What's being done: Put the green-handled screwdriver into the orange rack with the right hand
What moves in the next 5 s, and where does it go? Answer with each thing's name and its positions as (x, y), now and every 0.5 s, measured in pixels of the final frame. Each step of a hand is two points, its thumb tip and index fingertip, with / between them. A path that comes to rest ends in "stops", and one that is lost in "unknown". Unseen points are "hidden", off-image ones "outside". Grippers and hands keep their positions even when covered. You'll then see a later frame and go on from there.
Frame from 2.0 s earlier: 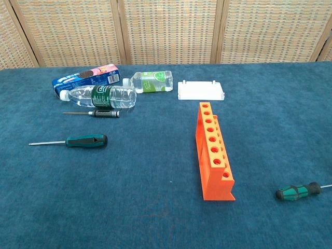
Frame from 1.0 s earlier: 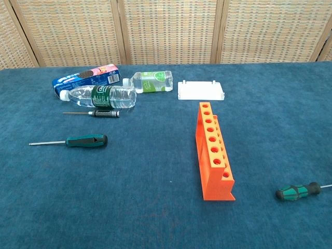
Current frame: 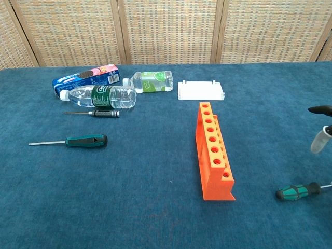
green and black screwdriver: (304, 191) (304, 191) (304, 191) (304, 191) (304, 191) (305, 192) (303, 189) (295, 165) (285, 129) (276, 82) (261, 50)
right robot hand: (330, 183)/(314, 151) (322, 201)/(308, 174) (312, 204)/(299, 180) (304, 202)/(292, 181) (300, 200)/(289, 181) (298, 202)/(290, 185) (296, 200)/(291, 183) (289, 174)/(286, 156) (280, 133)/(282, 111) (270, 81)/(276, 58) (254, 46)/(265, 28)

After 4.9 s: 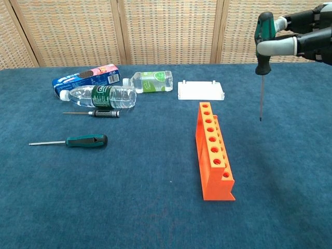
green and black screwdriver: (264, 51) (247, 43) (238, 41) (232, 43) (231, 51) (225, 57) (219, 58) (217, 55) (218, 51) (223, 57) (225, 68)
right robot hand: (257, 48)/(268, 30) (241, 37)/(254, 23) (232, 34)/(245, 23) (225, 38)/(239, 27) (224, 46)/(238, 36) (219, 52)/(233, 41) (212, 53)/(226, 43) (210, 49)/(223, 39) (211, 46)/(224, 36) (216, 52)/(229, 42) (219, 63)/(231, 53)

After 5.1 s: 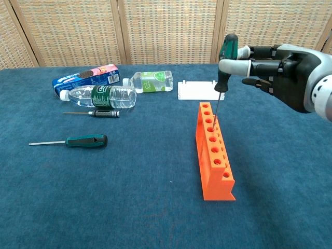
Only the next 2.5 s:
green and black screwdriver: (225, 71) (225, 91) (224, 97) (213, 117) stops
right robot hand: (219, 65)/(231, 55) (220, 87)/(232, 76) (220, 93)/(232, 80) (220, 98)/(222, 87) (226, 90)/(226, 79) (257, 96)/(251, 76)

